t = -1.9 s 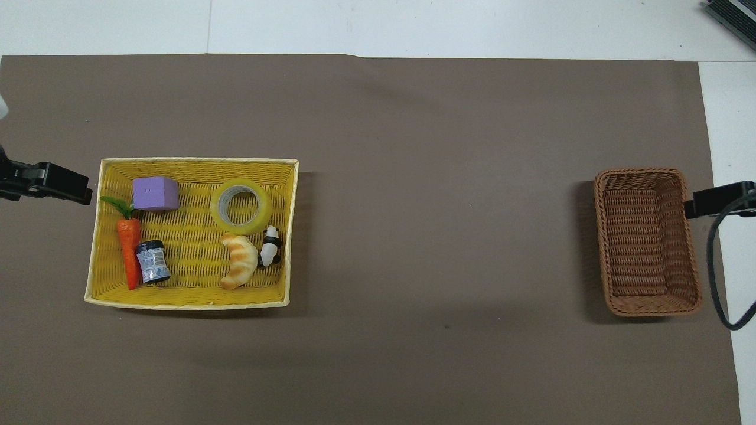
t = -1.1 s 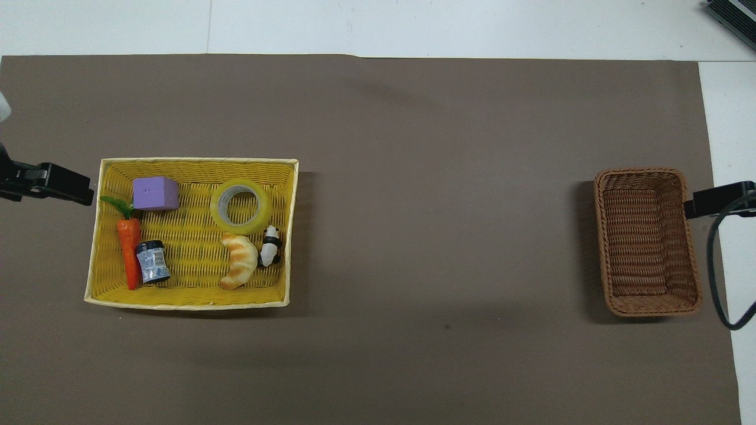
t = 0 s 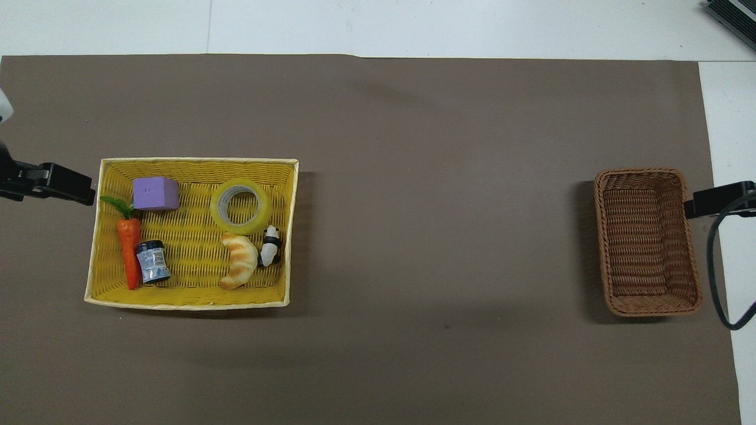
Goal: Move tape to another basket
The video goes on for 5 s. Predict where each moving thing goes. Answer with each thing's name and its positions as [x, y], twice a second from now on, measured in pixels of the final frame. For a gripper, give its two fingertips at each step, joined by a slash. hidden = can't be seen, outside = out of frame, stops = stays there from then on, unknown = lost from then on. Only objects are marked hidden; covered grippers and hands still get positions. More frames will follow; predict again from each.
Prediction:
robot's left gripper: [85, 196]/[19, 193] [85, 196]/[19, 193] [85, 196]/[19, 193] [84, 197]/[17, 194] [84, 197]/[18, 194] [87, 199]/[22, 197] [94, 198]/[29, 195] [99, 195]/[35, 192] [108, 193]/[46, 189] [132, 191]/[74, 187] [162, 196]/[110, 191]

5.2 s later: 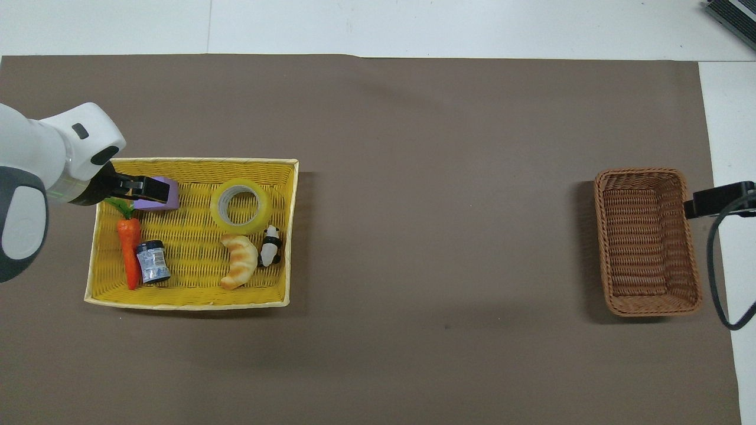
yellow tape roll: [241, 207] [241, 207] [240, 205] [232, 193] [219, 184] [199, 171] [198, 170] [211, 167] [253, 177] [324, 202] [348, 207]
robot's left gripper: [182, 200]/[134, 196] [228, 199]/[187, 199] [234, 214]/[212, 216] [213, 194]/[203, 196] [189, 185]/[179, 187] [179, 178]/[168, 180] [175, 176]/[164, 178] [200, 177]/[189, 180] [255, 192]/[243, 196] [311, 211]/[299, 215] [331, 214]/[320, 218]
robot's right gripper: outside/[689, 207] outside/[689, 207] outside/[689, 207] outside/[689, 207] outside/[689, 207] outside/[688, 207] [701, 205]/[636, 211] [539, 205]/[484, 200] [424, 216]/[378, 191] [392, 224]/[349, 195] [391, 231]/[349, 210]

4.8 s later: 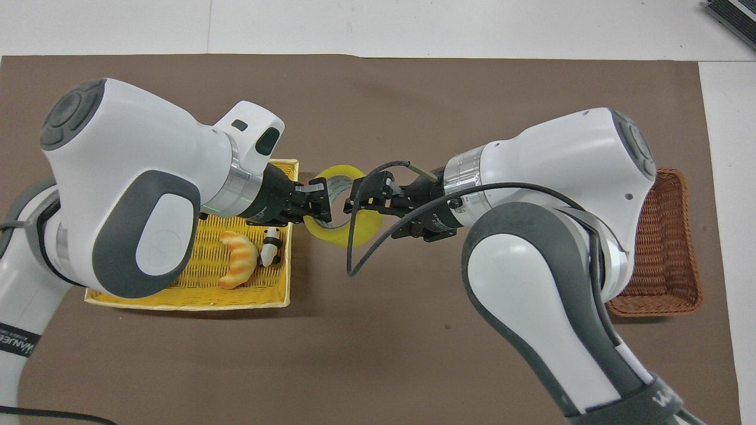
yellow tape roll: [344, 205] [358, 210] [362, 209] [404, 189] [518, 179] [586, 190] [619, 208] [637, 223] [644, 238] [646, 246] [646, 244]
robot's left gripper: [328, 213]/[317, 217] [338, 217]/[327, 221] [348, 200]/[318, 214] [336, 163]/[300, 195] [277, 156]/[236, 182] [222, 164]/[173, 179] [127, 184]/[67, 185] [78, 204]/[7, 203] [68, 203]/outside stops
robot's right gripper: [391, 230]/[348, 208] [375, 228]/[354, 218] [369, 227]/[366, 225] [396, 208]/[396, 208] [530, 188]/[530, 188] [600, 203]/[600, 203] [624, 218]/[624, 218] [642, 229]/[642, 229] [645, 245]/[644, 245] [657, 248]/[639, 251] [676, 228]/[646, 234]

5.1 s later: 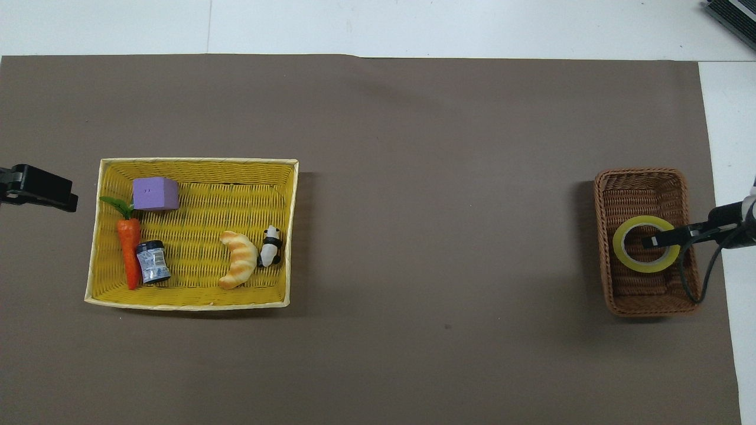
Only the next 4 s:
robot's right gripper: [679, 218]/[648, 224] [658, 197]/[618, 197] [639, 203]/[590, 197] [741, 212]/[674, 202] outside/[736, 215] outside/[719, 224] outside/[712, 221] stops

